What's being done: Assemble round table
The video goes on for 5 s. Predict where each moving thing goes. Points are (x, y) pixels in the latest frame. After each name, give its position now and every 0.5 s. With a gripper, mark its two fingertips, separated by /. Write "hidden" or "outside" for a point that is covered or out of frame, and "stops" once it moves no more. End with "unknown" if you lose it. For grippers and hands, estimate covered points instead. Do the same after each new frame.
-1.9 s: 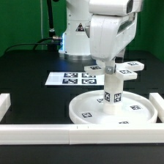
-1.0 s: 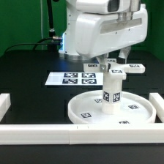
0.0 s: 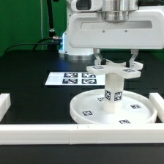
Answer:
gripper: (106, 68)/(126, 68) (107, 67)/(125, 69) (110, 67)/(121, 70) (114, 67)/(116, 71) (118, 54)/(123, 58) (114, 56)/(129, 59) (110, 55)/(139, 54) (108, 56)/(138, 52) (109, 58)/(133, 50) (112, 59)/(123, 52) (115, 63)/(116, 55)

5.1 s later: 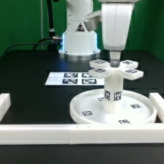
white cross-shaped table base: (115, 69) (116, 69) (114, 69) (113, 69) (110, 69) (108, 69) (110, 69) (111, 70) (113, 70) (115, 70) (116, 70)
white cylindrical table leg: (113, 92) (113, 92) (113, 93) (112, 93) (110, 93) (108, 93) (108, 93) (109, 93) (111, 93) (114, 93) (114, 94)
white round tabletop: (113, 109) (113, 109) (113, 109) (112, 109) (110, 110) (108, 110) (108, 110) (109, 109) (111, 110) (114, 110) (114, 110)
gripper: (116, 65)/(117, 57) (115, 72)/(116, 63) (114, 73)/(115, 63) (112, 71)/(113, 65) (109, 69)/(111, 63) (105, 70)/(112, 65) (102, 70)/(117, 66) (101, 69)/(120, 67) (104, 68)/(123, 68) (107, 67)/(124, 69) (109, 67)/(121, 70)

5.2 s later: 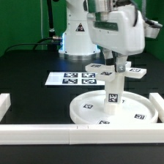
gripper: (111, 67)/(120, 71) (114, 66)/(117, 71) (116, 61)/(121, 67) (118, 52)/(126, 56) (110, 54)/(138, 56) (108, 57)/(139, 55) (109, 58)/(137, 53) (111, 60)/(129, 54) (116, 62)/(120, 56) (122, 67)/(115, 59) (118, 71)/(112, 63)

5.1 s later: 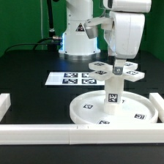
gripper: (118, 72)/(112, 63) (117, 75)/(112, 66) (116, 73)/(113, 67) (113, 73)/(115, 67) (109, 72)/(120, 68) (106, 71)/(123, 69) (105, 70)/(125, 70) (106, 69)/(125, 71) (106, 67)/(125, 70) (105, 51)/(133, 52) (105, 52)/(133, 53)

